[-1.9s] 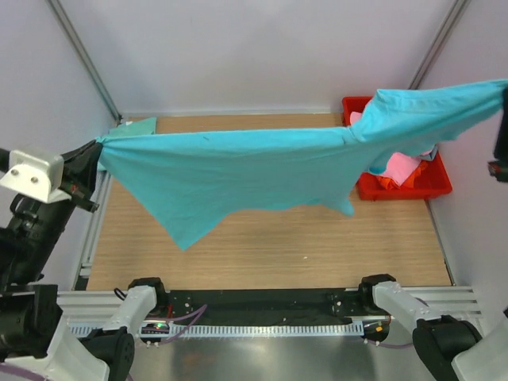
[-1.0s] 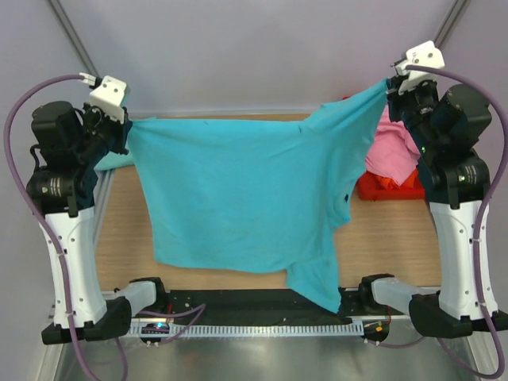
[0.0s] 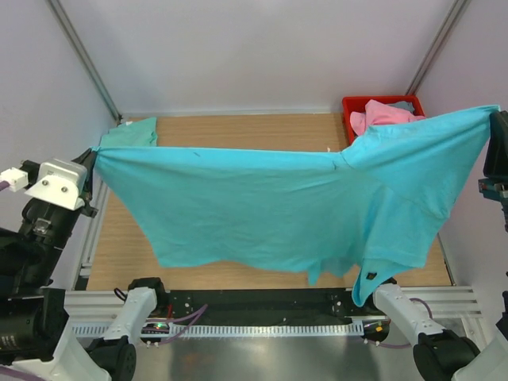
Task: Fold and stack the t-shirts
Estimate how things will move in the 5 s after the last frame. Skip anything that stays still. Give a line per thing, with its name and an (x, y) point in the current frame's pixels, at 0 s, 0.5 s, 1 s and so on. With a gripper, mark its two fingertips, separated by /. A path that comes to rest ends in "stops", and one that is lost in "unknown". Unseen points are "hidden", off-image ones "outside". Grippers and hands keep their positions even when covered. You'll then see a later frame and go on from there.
turquoise t-shirt: (306, 200) (254, 237) (256, 214) (258, 198) (258, 189) (257, 187) (257, 192) (257, 198) (257, 204) stops
robot's left gripper: (96, 145)/(96, 145) (158, 171)/(158, 171) (173, 155)/(174, 155) (172, 145)/(172, 145) (173, 126)/(174, 126) (175, 127)/(175, 127) (174, 142)/(174, 142) (169, 149)/(169, 149) (169, 160)/(170, 160) (169, 174)/(169, 174) (167, 186)/(173, 188)
robot's right gripper: (493, 102)/(493, 102) (347, 134)/(347, 134) (326, 120)/(326, 120) (323, 99)/(323, 99) (323, 107)/(323, 107) (324, 111)/(324, 111) (332, 119)/(332, 119) (334, 138)/(334, 137) (333, 155)/(333, 155) (330, 167)/(330, 167) (325, 180)/(325, 180)

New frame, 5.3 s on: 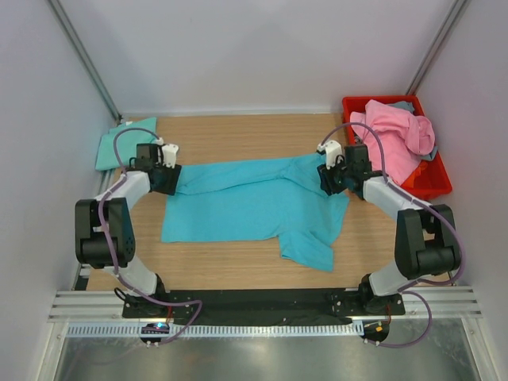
turquoise t-shirt: (258, 206) (258, 206) (258, 206) (258, 206) (258, 206) (258, 206) (258, 206) (258, 204) (255, 195) (254, 185) (254, 185)
robot's left gripper: (161, 187)/(174, 190) (173, 175)/(187, 178) (181, 187)/(195, 188) (181, 187)/(195, 188) (181, 187)/(195, 188) (180, 188)/(195, 189) (176, 174)/(191, 176) (176, 177)/(190, 178) (176, 164)/(191, 164) (177, 155)/(192, 155) (156, 131)/(184, 133)
robot's right gripper: (321, 187)/(328, 182) (304, 168)/(311, 163) (294, 168)/(300, 164) (294, 169)/(296, 168) (289, 180)/(290, 179) (286, 202)/(290, 198) (293, 179)/(301, 174) (301, 175)/(309, 172) (299, 165)/(308, 163) (301, 157)/(309, 155) (320, 150)/(344, 140)

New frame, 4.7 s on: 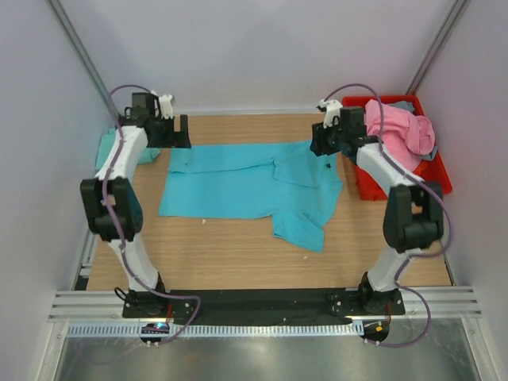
robot's left gripper: (167, 146)/(191, 146) (168, 171)/(191, 170) (145, 195)/(172, 198) (140, 199)/(168, 202) (140, 200)/(168, 203) (135, 201)/(163, 206) (134, 202)/(162, 208) (132, 211)/(157, 216) (150, 211)/(164, 212) (156, 213)/(165, 213) (162, 214)/(163, 214)
robot's right gripper: (310, 149)/(321, 145) (313, 183)/(335, 171) (323, 236)/(335, 213) (314, 258)/(316, 236) (314, 254)/(317, 236) (313, 247)/(315, 235) (318, 250)/(320, 239) (319, 243)/(319, 242) (318, 238)/(319, 237) stops

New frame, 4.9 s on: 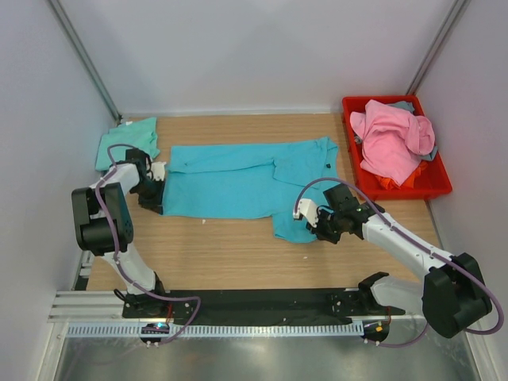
turquoise t-shirt: (254, 184) (255, 182) (257, 174) (256, 167) (255, 163) stops
robot's left gripper: (162, 213)/(162, 213) (162, 201)/(162, 201) (158, 176)/(158, 176) (159, 155)/(160, 155) (168, 154)/(169, 154) (164, 148)/(174, 148) (170, 156)/(181, 156) (177, 173)/(189, 172) (175, 175)/(190, 175) stops
robot's right gripper: (318, 238)/(319, 237) (317, 217)/(317, 216) (317, 181)/(317, 180) (310, 144)/(311, 143) (311, 131)/(312, 130) (307, 127)/(317, 120) (314, 136)/(327, 129) (316, 156)/(329, 151) (331, 175)/(344, 171) (332, 181)/(339, 180) (337, 183)/(338, 183)

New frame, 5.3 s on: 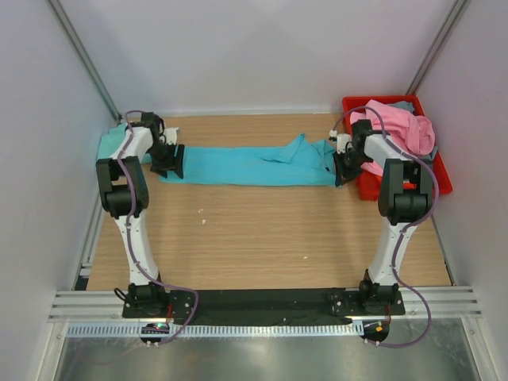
robot's left gripper: (168, 177)/(182, 177) (163, 178)/(178, 179) (181, 171)/(195, 171) (181, 173)/(195, 174) (182, 177)/(196, 177) (183, 179)/(197, 179) (183, 180)/(197, 180) (182, 178)/(196, 179) (183, 182)/(197, 182) stops
robot's right gripper: (338, 185)/(339, 185) (337, 181)/(346, 179) (314, 164)/(322, 162) (289, 164)/(296, 162) (285, 166)/(292, 165) (287, 167)/(288, 166) (276, 145)/(280, 143) (282, 161)/(290, 158) (279, 174)/(286, 172) (272, 155)/(279, 152) (280, 149)/(288, 146)

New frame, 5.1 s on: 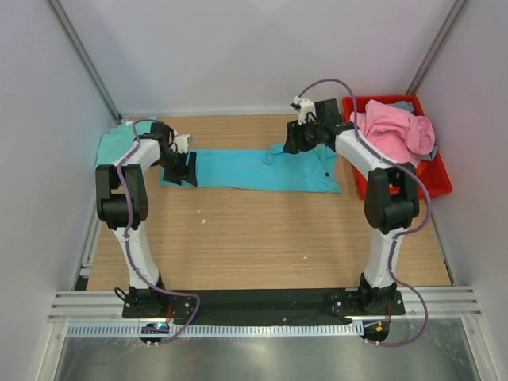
robot's left gripper: (182, 184)/(196, 184) (178, 182)/(193, 183) (182, 188)/(196, 190) (182, 189)/(196, 190) (177, 175)/(192, 178) (178, 175)/(193, 178) (178, 191)/(193, 195) (181, 208)/(197, 217) (163, 206)/(177, 219) (168, 214)/(177, 223) (177, 225)/(177, 225)
robot's right gripper: (283, 151)/(292, 148) (290, 174)/(299, 171) (275, 156)/(283, 154) (270, 143)/(278, 141) (291, 161)/(301, 158) (296, 178)/(306, 175) (290, 161)/(301, 158) (287, 152)/(297, 150) (288, 156)/(299, 154) stops

